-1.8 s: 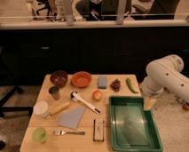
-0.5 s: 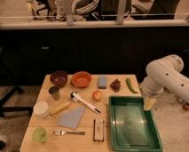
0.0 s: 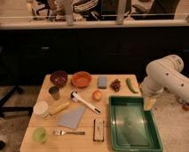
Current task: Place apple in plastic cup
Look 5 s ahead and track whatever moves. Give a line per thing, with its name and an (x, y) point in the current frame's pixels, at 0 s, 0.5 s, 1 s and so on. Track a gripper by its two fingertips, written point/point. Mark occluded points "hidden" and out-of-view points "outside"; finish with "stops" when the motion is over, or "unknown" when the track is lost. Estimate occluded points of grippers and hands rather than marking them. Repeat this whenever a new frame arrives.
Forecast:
robot's right gripper: (146, 110)/(140, 88) (146, 110)/(140, 88) (146, 110)/(140, 88) (143, 109)/(138, 89) (138, 110)/(133, 89) (130, 110)/(127, 90) (124, 109)/(120, 89) (121, 108)/(117, 88) (122, 108)/(117, 88) (121, 107)/(116, 88) (118, 105)/(114, 87)

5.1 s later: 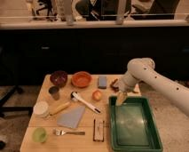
robot's right gripper: (117, 105)/(114, 87) (111, 104)/(109, 86) (106, 104)/(104, 87) (102, 104)/(101, 87) (99, 102)/(98, 85) (98, 101)/(97, 85) (97, 102)/(97, 87) (97, 102)/(96, 87) (97, 102)/(97, 88) stops

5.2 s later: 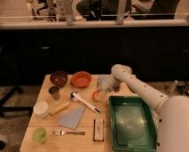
red apple: (97, 96) (97, 96) (97, 96) (97, 96) (97, 96) (95, 98) (92, 99) (89, 101) (87, 102) (85, 103) (82, 103)
robot's right gripper: (97, 100)/(97, 90) (97, 96)/(97, 94) (97, 95)/(97, 95) (97, 95)/(97, 95) (97, 95)/(97, 95) (96, 96)/(96, 95) (93, 98)/(92, 97) (90, 99)/(89, 98) (87, 102)/(86, 101) (86, 102)/(86, 101) (84, 102)/(84, 101)

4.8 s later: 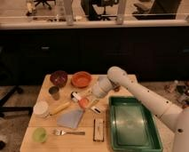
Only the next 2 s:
red apple: (84, 103) (79, 104) (74, 107) (66, 113) (63, 115)
robot's right gripper: (85, 102)/(85, 101) (81, 102)/(81, 101) (76, 105)/(75, 104) (66, 111)/(66, 110) (65, 113)/(64, 112)

